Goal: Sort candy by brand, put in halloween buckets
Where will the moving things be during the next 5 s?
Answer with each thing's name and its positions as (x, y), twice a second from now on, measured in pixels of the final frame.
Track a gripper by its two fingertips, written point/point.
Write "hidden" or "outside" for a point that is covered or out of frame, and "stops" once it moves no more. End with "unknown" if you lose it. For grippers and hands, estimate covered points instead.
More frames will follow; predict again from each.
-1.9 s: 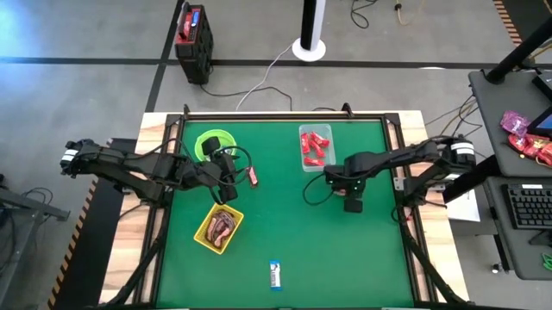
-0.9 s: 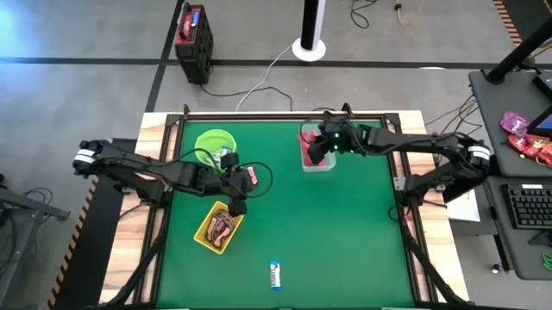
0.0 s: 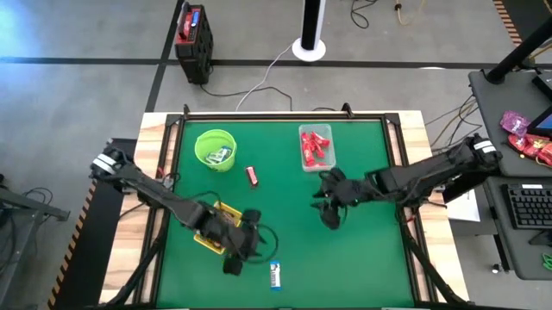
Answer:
robot's left gripper: (265, 242)/(261, 252) (279, 268)/(274, 277) (277, 270)/(271, 278) (275, 273)/(268, 280) (277, 271)/(267, 277) (281, 270)/(269, 276) (282, 273)/(270, 279) (278, 273)/(273, 275) (275, 269)/(272, 270) stops
robot's right gripper: (310, 203)/(312, 195) (313, 214)/(314, 206) (319, 222)/(320, 214) (323, 230)/(323, 221) stops

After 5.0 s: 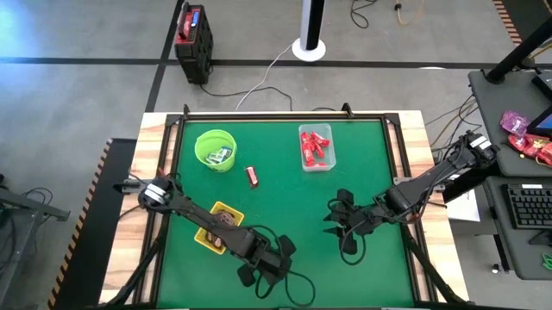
blue and white candy bar: hidden (276, 269) (274, 268) (274, 267) (273, 266) (272, 255) (271, 245) stops
robot's left gripper: (275, 267)/(275, 267) (269, 261)/(269, 261) (256, 254)/(256, 254) (258, 251)/(258, 251) (263, 250)/(263, 250) (255, 236)/(255, 236) (241, 224)/(241, 224) (259, 254)/(259, 254) (265, 254)/(265, 254) (263, 249)/(263, 249) (261, 249)/(261, 249)
robot's right gripper: (324, 231)/(324, 221) (311, 241)/(311, 233) (284, 264)/(284, 258) (277, 278)/(279, 265) (276, 278)/(279, 263) (276, 262)/(276, 258) (274, 247)/(274, 247) (291, 238)/(291, 238) (290, 246)/(289, 243) (283, 252)/(281, 239) (278, 250)/(276, 237)

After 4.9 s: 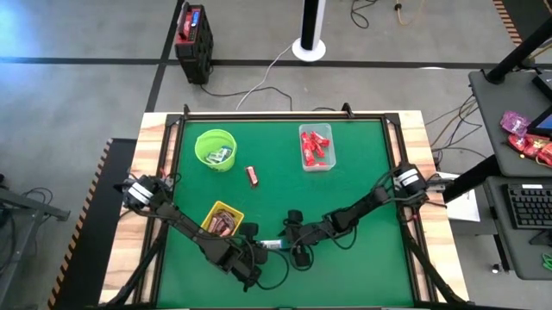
blue and white candy bar: (273, 245) (273, 244) (273, 242) (274, 241) (274, 239) (273, 238) (268, 236) (244, 203) hidden hidden (223, 153)
robot's left gripper: (261, 249)/(261, 249) (261, 248)/(261, 248) (262, 249)/(262, 249) (265, 251)/(265, 251) (267, 243)/(267, 246) (266, 235)/(266, 246) (268, 237)/(268, 238) (247, 214)/(247, 214) (211, 155)/(211, 155) (210, 150)/(210, 150) (212, 142)/(214, 146)
robot's right gripper: (280, 250)/(278, 237) (277, 249)/(276, 237) (276, 246)/(275, 241) (277, 246)/(276, 241) (275, 243)/(275, 238) (273, 242)/(273, 237) (271, 242)/(272, 235) (276, 230)/(276, 217) (280, 227)/(281, 214) (275, 200)/(279, 188) (265, 187)/(270, 176)

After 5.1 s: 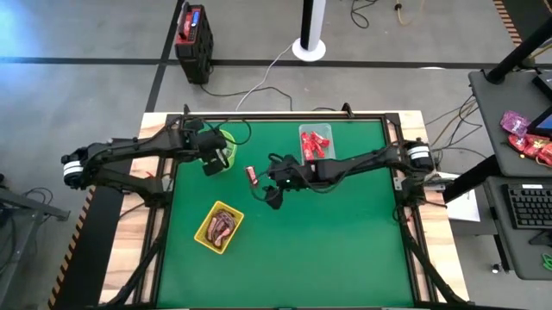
brown and pink candy bar: (252, 176) (251, 175) (250, 175) (242, 186) (226, 209) (217, 225) (216, 232) stops
robot's left gripper: (211, 142)/(213, 147) (215, 154)/(219, 161) (220, 171)/(223, 178) (221, 174)/(224, 181) (219, 173)/(222, 179) (219, 173)/(222, 179) (221, 174)/(224, 181) (237, 178)/(240, 185) (219, 154)/(219, 161) (201, 151)/(202, 158) (213, 158)/(214, 165)
robot's right gripper: (262, 187)/(268, 176) (248, 181)/(254, 170) (250, 181)/(255, 174) (247, 184)/(249, 180) (230, 214)/(230, 210) (220, 230)/(219, 225) (223, 231)/(222, 220) (246, 219)/(244, 208) (273, 174)/(274, 164) (314, 163)/(315, 156) (348, 167)/(348, 163)

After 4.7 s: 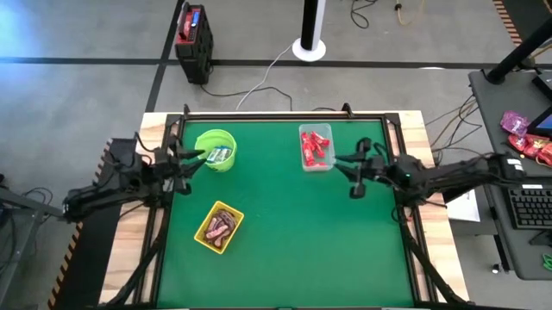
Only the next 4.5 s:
robot's left gripper: (206, 152)/(207, 159) (213, 157)/(214, 164) (216, 161)/(217, 167) stops
robot's right gripper: (331, 163)/(332, 157) (358, 171)/(358, 167) (365, 180)/(364, 177) (354, 184)/(353, 181) (347, 185)/(347, 182) stops

